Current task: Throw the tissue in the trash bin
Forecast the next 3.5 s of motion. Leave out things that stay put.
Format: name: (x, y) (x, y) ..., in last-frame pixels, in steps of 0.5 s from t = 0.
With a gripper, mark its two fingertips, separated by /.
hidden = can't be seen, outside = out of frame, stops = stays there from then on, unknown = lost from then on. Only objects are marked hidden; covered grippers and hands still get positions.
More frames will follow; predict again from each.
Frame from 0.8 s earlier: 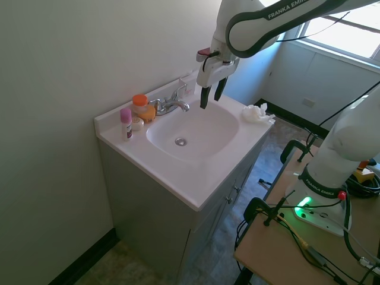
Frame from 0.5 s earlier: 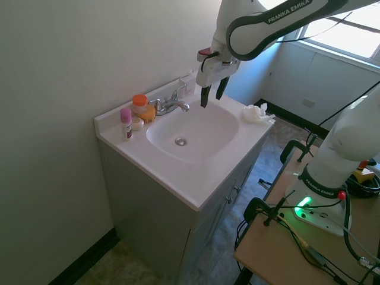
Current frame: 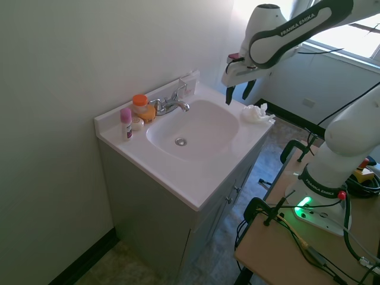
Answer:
crumpled white tissue: (258, 115) (258, 115) (257, 115) (255, 115) (259, 100) (261, 94) (252, 104) hidden
robot gripper: (228, 105)/(244, 99) (248, 111)/(265, 106) (247, 114)/(263, 109) (244, 117)/(259, 112) (254, 99)/(261, 97) (258, 91)/(261, 91) (249, 101)/(252, 101) (245, 105)/(252, 105)

